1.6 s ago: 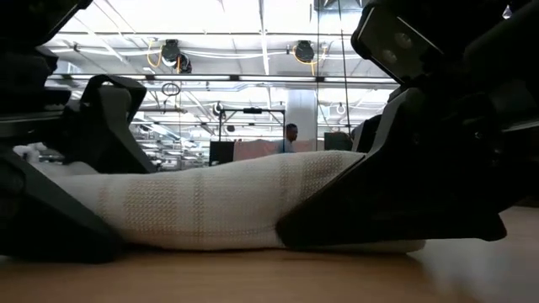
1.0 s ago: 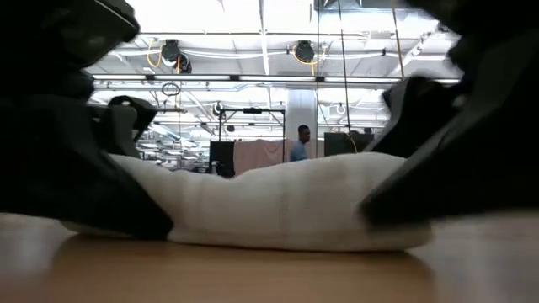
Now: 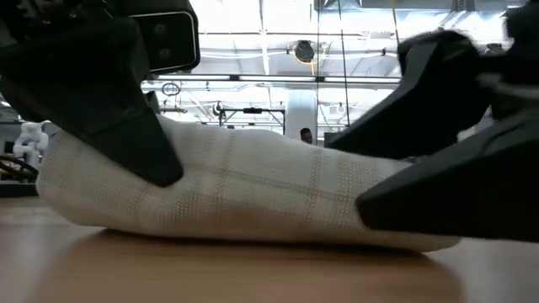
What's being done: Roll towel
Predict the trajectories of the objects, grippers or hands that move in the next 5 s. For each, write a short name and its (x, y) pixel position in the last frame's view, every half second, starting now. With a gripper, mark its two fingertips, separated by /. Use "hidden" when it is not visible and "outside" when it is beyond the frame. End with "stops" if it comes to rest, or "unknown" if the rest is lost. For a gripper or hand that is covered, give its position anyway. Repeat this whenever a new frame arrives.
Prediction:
white plaid towel: (236, 190) (222, 189) (208, 188) (194, 187) (188, 189) (188, 191) (188, 191) (185, 194) (183, 195) (180, 193) (180, 191)
robot's left gripper: (175, 185)/(172, 177) (146, 182)/(141, 174) (93, 208)/(40, 192) (92, 74)/(35, 41) (153, 131)/(105, 132) (148, 182)/(145, 183) (131, 212)/(130, 211) (115, 226)/(113, 223) (122, 237)/(122, 235) (141, 227)/(142, 223) (89, 149)/(58, 120)
robot's right gripper: (357, 211)/(327, 160) (299, 234)/(295, 219) (303, 207)/(301, 212) (287, 213)/(289, 220) (283, 213)/(287, 222) (283, 188)/(289, 212) (344, 70)/(319, 93) (307, 192)/(281, 154) (305, 230)/(282, 171) (287, 238)/(280, 219) (281, 250)/(280, 245)

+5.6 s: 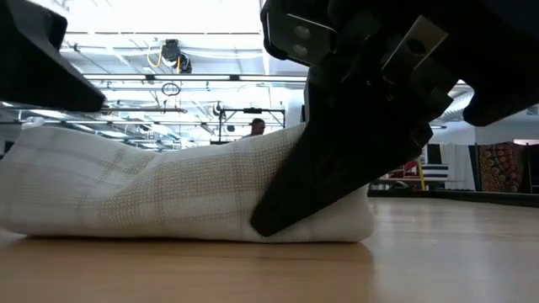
white plaid towel: (184, 187) (201, 190) (217, 191) (222, 189) (241, 193) (257, 199) (271, 204) (284, 203) (296, 202) (296, 202) (302, 203)
robot's left gripper: (104, 104)/outside (141, 182)/(58, 246) (128, 224)/(82, 258) (116, 225)/(94, 238) (125, 234)/(101, 237) (138, 241)/(118, 242) (147, 240)/(133, 239) (147, 190)/(129, 180) (164, 85)/(105, 44) (195, 92)/(67, 84) (237, 160)/(187, 223)
robot's right gripper: (281, 255)/(281, 251) (289, 265)/(288, 261) (374, 217)/(351, 210) (403, 42)/(348, 76) (358, 138)/(326, 123) (380, 214)/(350, 177) (395, 284)/(383, 264) (427, 257)/(415, 249) (447, 271)/(434, 263) (436, 268)/(425, 261) (433, 267)/(422, 260)

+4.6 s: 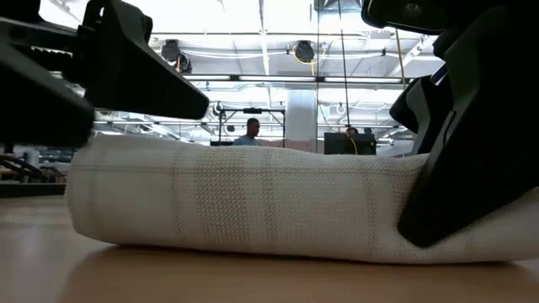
white plaid towel: (296, 202) (303, 204) (320, 200) (311, 199) (302, 198) (283, 197) (262, 192) (245, 193) (237, 194) (232, 194) (231, 195)
robot's left gripper: (202, 103)/(88, 123) (243, 165)/(208, 214) (228, 223)/(221, 228) (218, 233)/(210, 229) (210, 242)/(207, 234) (210, 241)/(204, 230) (140, 152)/(93, 128) (130, 109)/(24, 114) (166, 134)/(71, 200) (160, 174)/(101, 230) (132, 220)/(123, 227)
robot's right gripper: (434, 267)/(423, 260) (432, 267)/(421, 259) (458, 225)/(423, 209) outside/(443, 103) (423, 198)/(379, 156) (394, 247)/(371, 224) (383, 266)/(371, 256) (357, 264)/(349, 259) (340, 259)/(335, 257) (332, 257)/(329, 255) (324, 239)/(322, 235)

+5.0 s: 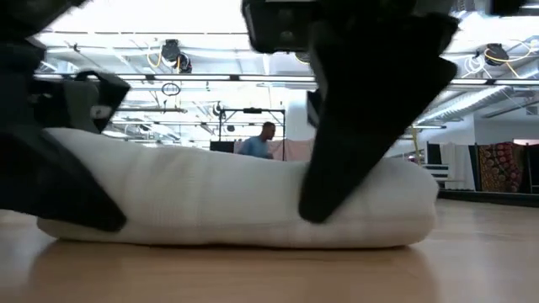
white plaid towel: (231, 195) (225, 193) (219, 191) (190, 189) (187, 188) (189, 189) (196, 193) (210, 194) (220, 189) (224, 188) (216, 190)
robot's left gripper: (132, 220)/(123, 227) (127, 204)/(117, 205) (121, 213)/(111, 214) (100, 216)/(82, 220) (68, 92)/outside (105, 106)/outside (140, 175)/(66, 248) (150, 230)/(125, 263) (149, 199)/(139, 204) (158, 208)/(151, 207) (152, 206)/(144, 204)
robot's right gripper: (324, 239)/(322, 235) (388, 133)/(356, 119) (357, 181)/(332, 151) (327, 212)/(319, 206) (351, 218)/(347, 220) (321, 205)/(321, 209) (329, 201)/(328, 206) (339, 196)/(335, 204) (409, 98)/(363, 108) (352, 180)/(326, 134) (324, 207)/(301, 167)

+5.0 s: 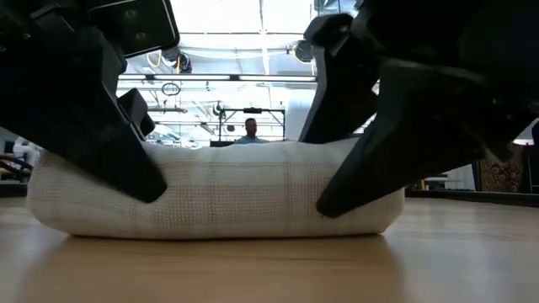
white plaid towel: (216, 190) (205, 193) (190, 191) (195, 191) (201, 192) (204, 192) (202, 192) (213, 193) (212, 185) (225, 184) (234, 187)
robot's left gripper: (152, 206)/(144, 204) (136, 214)/(125, 213) (105, 157)/(23, 151) (55, 91)/outside (87, 130)/outside (119, 168)/(76, 204) (134, 155)/(64, 215) (142, 210)/(115, 234) (98, 221)/(73, 226) (85, 246)/(57, 245) (105, 240)/(82, 232)
robot's right gripper: (324, 207)/(301, 167) (330, 234)/(323, 228) (312, 235)/(307, 234) (298, 232)/(297, 233) (293, 231)/(292, 232) (291, 230)/(290, 231) (292, 231)/(291, 232) (294, 232)/(293, 233) (363, 160)/(339, 158) (443, 60)/(379, 66) (360, 234)/(331, 167)

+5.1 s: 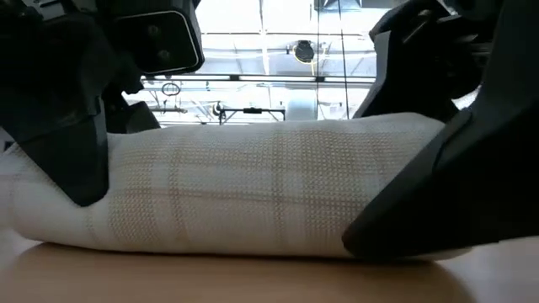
white plaid towel: (236, 188) (240, 189) (233, 192) (228, 194) (229, 194) (233, 194) (237, 195) (241, 196) (237, 196) (209, 192) (207, 192)
robot's left gripper: (105, 240)/(84, 232) (118, 206)/(73, 183) (113, 17)/outside (101, 173)/outside (147, 134)/(35, 215) (154, 185)/(112, 223) (106, 206)/(75, 210) (65, 237)/(22, 231) (123, 228)/(98, 219) (95, 160)/(20, 126) (89, 68)/outside
robot's right gripper: (361, 244)/(334, 178) (366, 240)/(357, 221) (347, 262)/(345, 248) (343, 267)/(342, 253) (341, 267)/(340, 254) (341, 267)/(339, 253) (486, 161)/(417, 149) (411, 62)/(354, 66) (330, 219)/(327, 177) (316, 234)/(319, 222) (300, 238)/(307, 229)

